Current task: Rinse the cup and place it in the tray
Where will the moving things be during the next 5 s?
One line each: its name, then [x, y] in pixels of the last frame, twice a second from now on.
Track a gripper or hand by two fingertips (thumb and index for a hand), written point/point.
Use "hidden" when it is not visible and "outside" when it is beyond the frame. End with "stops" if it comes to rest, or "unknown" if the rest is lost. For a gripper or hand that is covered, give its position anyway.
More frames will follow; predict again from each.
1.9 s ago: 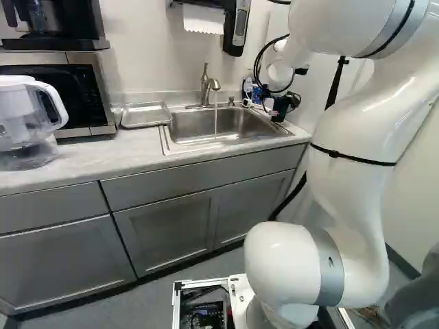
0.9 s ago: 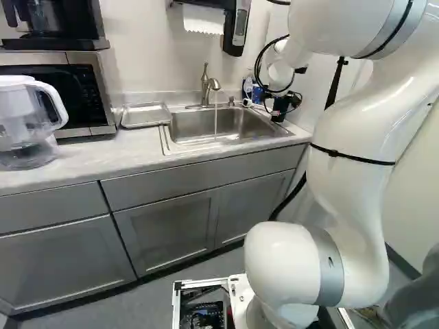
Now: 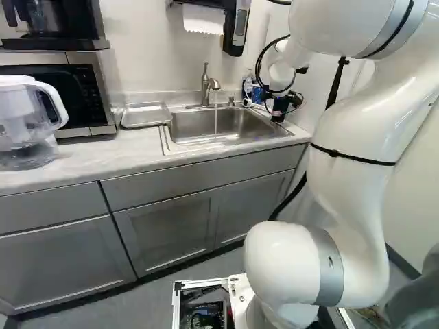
black cup: [279, 110] [278, 110] [278, 110] [277, 104] [276, 98] [270, 95] [261, 96] [256, 100] [254, 106] [251, 111] [248, 112]
black robot gripper: [270, 104]/[287, 106] [272, 103]/[286, 105] [272, 103]/[285, 105] [271, 97]/[284, 99] [270, 91]/[284, 93] [264, 88]/[278, 90] [255, 89]/[269, 91] [249, 93]/[263, 95] [247, 100]/[261, 102] [245, 105]/[258, 106] [241, 106]/[255, 107]

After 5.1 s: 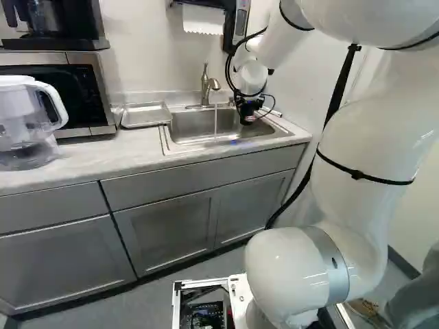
black cup: [247, 112] [237, 113] [230, 118] [223, 123] [222, 121] [219, 120] stops
black robot gripper: [240, 106]/[254, 108] [230, 107]/[244, 108] [222, 111]/[237, 113] [215, 115]/[230, 117] [214, 113]/[229, 115] [211, 113]/[226, 114] stops
human hand on the left: outside outside outside outside outside outside outside outside outside [438, 180]/[438, 188] [430, 175]/[435, 190]

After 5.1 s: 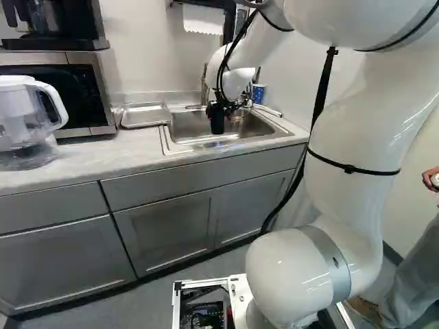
black cup: [217, 119] [217, 119] [217, 119] [217, 119] [217, 119] [217, 119] [217, 119] [214, 120] [208, 120] [199, 116] [194, 109]
white game controller: [436, 180] [436, 177] [435, 175] [435, 174] [435, 173] [434, 174] [434, 173] stops
black robot gripper: [209, 112]/[224, 113] [209, 112]/[224, 113] [209, 112]/[224, 113] [209, 112]/[224, 113] [209, 112]/[224, 113] [209, 112]/[224, 113] [209, 112]/[224, 113] [207, 112]/[222, 113] [200, 112]/[216, 113] [190, 108]/[207, 109] [185, 100]/[201, 102]
human hand on the left: [428, 174]/[434, 190] [424, 170]/[432, 186] [423, 168]/[431, 184] [423, 166]/[429, 182] [423, 166]/[427, 181] [420, 164]/[423, 179] [421, 164]/[424, 178] [421, 164]/[423, 177] [420, 163]/[424, 177] [419, 161]/[424, 176] [424, 161]/[426, 175]
human hand on the right: outside [436, 196]/[434, 201] [434, 193]/[432, 197] [433, 191]/[432, 195] [434, 191]/[432, 195] [429, 191]/[429, 195] [428, 186]/[428, 192] stops

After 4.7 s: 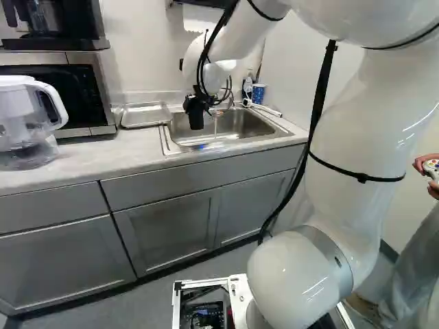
black cup: [195, 114] [193, 105] [190, 97] [189, 88] [188, 87] [188, 86] [187, 86] [185, 88] [183, 88] stops
black robot gripper: [187, 106]/[203, 107] [183, 97]/[200, 98] [180, 88]/[198, 89] [179, 79]/[196, 80] [179, 77]/[196, 79] [179, 76]/[196, 79] [180, 76]/[196, 81] [181, 76]/[195, 85] [182, 76]/[194, 88] [183, 76]/[192, 91] [186, 75]/[192, 91]
human hand on the left: [419, 160]/[424, 175] [427, 162]/[427, 175] [434, 164]/[430, 175] outside outside outside outside outside outside outside outside

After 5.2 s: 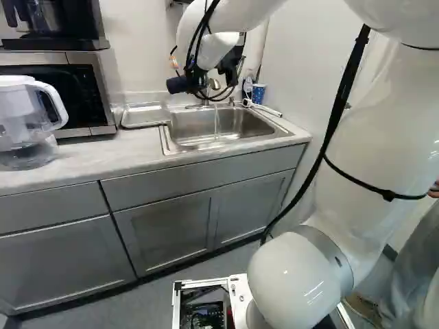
black robot gripper: [187, 75]/[191, 91] [190, 75]/[190, 92] [194, 75]/[191, 93] [195, 75]/[191, 93] [195, 75]/[191, 93] [195, 75]/[191, 92] [191, 75]/[190, 92] [188, 75]/[191, 91] [185, 75]/[191, 91] [182, 76]/[193, 89] [181, 76]/[194, 86]
human hand on the right: [435, 185]/[429, 193] [435, 185]/[429, 193] [435, 185]/[430, 193] [434, 186]/[430, 192] [432, 188]/[429, 194] [432, 188]/[429, 194] [431, 191]/[429, 197] [430, 207]/[431, 212] [430, 222]/[433, 227] [428, 227]/[433, 233] [427, 227]/[432, 233]

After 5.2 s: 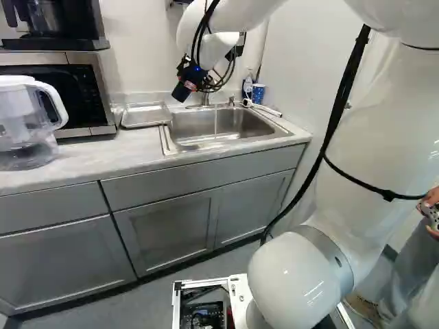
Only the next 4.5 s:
black cup: [185, 88] [186, 87] [187, 86] [188, 86] [182, 89] [171, 87] [161, 84] [155, 88] [154, 95] [154, 99]
black robot gripper: [180, 76]/[195, 85] [180, 76]/[196, 82] [179, 76]/[196, 80] [179, 77]/[196, 79] [173, 79]/[190, 81] [162, 78]/[179, 79] [151, 75]/[169, 76] [144, 79]/[163, 80] [143, 86]/[162, 87] [144, 91]/[162, 92]

